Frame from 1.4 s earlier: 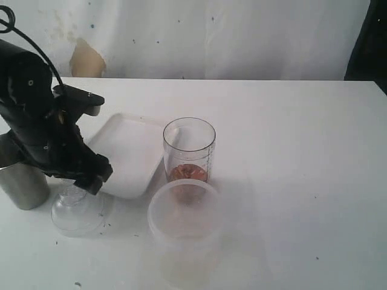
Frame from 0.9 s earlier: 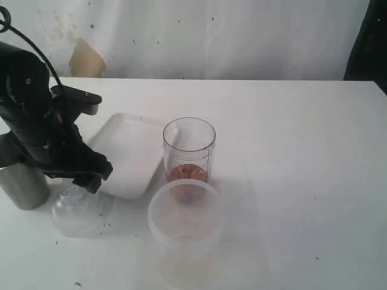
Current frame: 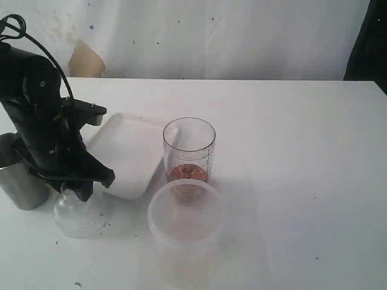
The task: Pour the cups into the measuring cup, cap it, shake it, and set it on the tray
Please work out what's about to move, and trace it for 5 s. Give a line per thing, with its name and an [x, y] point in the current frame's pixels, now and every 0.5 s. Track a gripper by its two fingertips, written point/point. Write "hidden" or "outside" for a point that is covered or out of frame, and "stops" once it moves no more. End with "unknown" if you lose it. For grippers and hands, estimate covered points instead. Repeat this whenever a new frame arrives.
clear domed shaker lid: [79, 211] [115, 179] [150, 146] [181, 122] [193, 126] [195, 124] [199, 122] [203, 120] stops
clear measuring cup: [189, 155] [189, 155] [189, 155] [189, 155] [195, 156] [197, 155] [200, 155] [204, 155] stops
robot's left gripper: [67, 188]/[89, 197] [85, 117]/[109, 126] [150, 79]/[175, 89] [164, 102]/[188, 112] [177, 107]/[200, 116] [180, 103]/[203, 112] [183, 95]/[206, 103] [188, 99]/[214, 108] [188, 95]/[229, 108] [182, 53]/[222, 67] outside

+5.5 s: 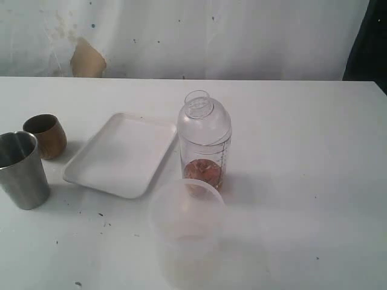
clear domed shaker lid: [204, 120] [204, 120] [204, 120] [204, 120] [204, 120] [203, 120] [201, 118] [207, 112] [207, 112] [206, 115] [205, 117]
robot's right gripper: outside outside [207, 130]/[238, 98] [185, 114]/[219, 82] [176, 107]/[208, 78] [175, 112]/[200, 88] [177, 104]/[199, 86] [190, 92]/[214, 81] [192, 92]/[216, 82] [192, 91]/[216, 83] [190, 94]/[214, 86]

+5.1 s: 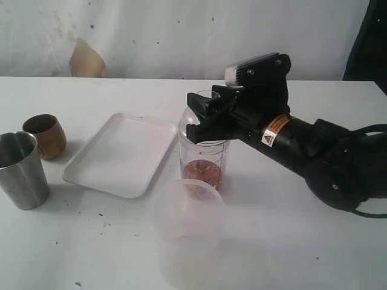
clear domed shaker lid: [205, 118] [203, 117] [204, 121] [202, 120] [201, 121] [199, 122] [200, 123] [199, 123] [197, 124] [195, 125] [194, 125]
clear measuring cup: [204, 155] [202, 153] [203, 155] [201, 155] [200, 155] [198, 156] [199, 156] [198, 157] [196, 158] [194, 158] [193, 158]
robot's right gripper: [190, 98]/[214, 90] [187, 102]/[210, 94] [188, 115]/[210, 106] [185, 115]/[207, 106] [183, 114]/[205, 105] [176, 125]/[210, 110] [178, 143]/[219, 123] [182, 151]/[225, 133] [188, 145]/[228, 132] [199, 175]/[223, 153] [211, 170]/[231, 156]

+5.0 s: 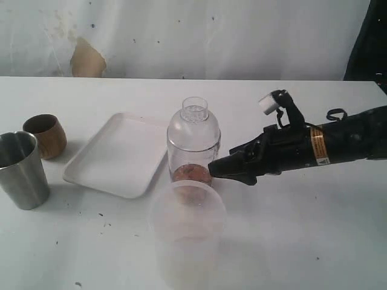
clear domed shaker lid: [194, 125] [192, 125] [184, 125] [184, 122] [183, 119] [181, 117] [178, 116] [179, 99] [226, 15] [255, 11] [233, 41]
clear measuring cup: [193, 158] [191, 158] [184, 158] [183, 156] [183, 153] [181, 151] [179, 150] [181, 140] [227, 74] [245, 82] [241, 111]
robot's right gripper: [211, 170]/[231, 156] [191, 174]/[205, 150] [175, 179]/[194, 152] [166, 179]/[189, 151] [161, 174]/[187, 146] [153, 174]/[182, 145] [156, 169]/[182, 145] [156, 157]/[183, 133] [197, 77]/[237, 60] [218, 79]/[265, 76] [208, 121]/[253, 96]

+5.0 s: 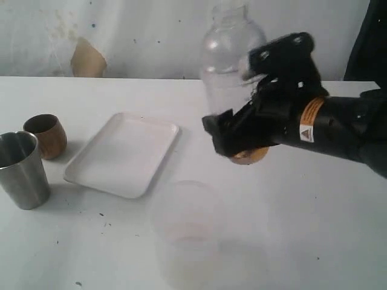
clear domed shaker lid: [233, 41] [267, 58] [298, 115] [282, 150] [254, 171] [242, 173] [234, 169] [226, 170] [209, 178] [198, 180] [197, 171]
clear measuring cup: [241, 111] [289, 118] [338, 146] [339, 163] [317, 177] [308, 174] [301, 167] [295, 162] [286, 154] [281, 144] [281, 135]
robot's right gripper: [208, 121]/[253, 96] [270, 128]/[315, 93] [344, 182]/[378, 122] [350, 201]/[372, 132] [336, 215]/[347, 148] [326, 203]/[329, 135] [318, 192]/[314, 123] [312, 194]/[304, 124] [296, 183]/[269, 117] [297, 160]/[259, 100] [295, 149]/[256, 89]

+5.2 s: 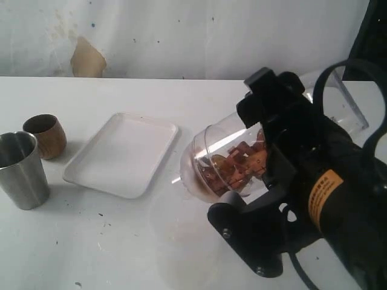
clear domed shaker lid: [197, 168] [198, 169] [203, 135] [217, 31] [305, 14] [289, 19] [224, 21] [196, 7] [218, 27] [203, 72] [177, 58]
clear measuring cup: [281, 132] [281, 132] [283, 115] [290, 63] [323, 82] [294, 86] [240, 77] [206, 58] [224, 87] [211, 124] [186, 109]
robot's right gripper: [295, 147]/[255, 88] [296, 147]/[254, 89] [302, 142]/[271, 76] [257, 95]/[320, 21] [288, 83]/[356, 81] [266, 88]/[324, 89] [212, 82]/[253, 77] [180, 62]/[212, 61] [202, 90]/[236, 82] [188, 130]/[217, 118] [163, 113]/[192, 97]

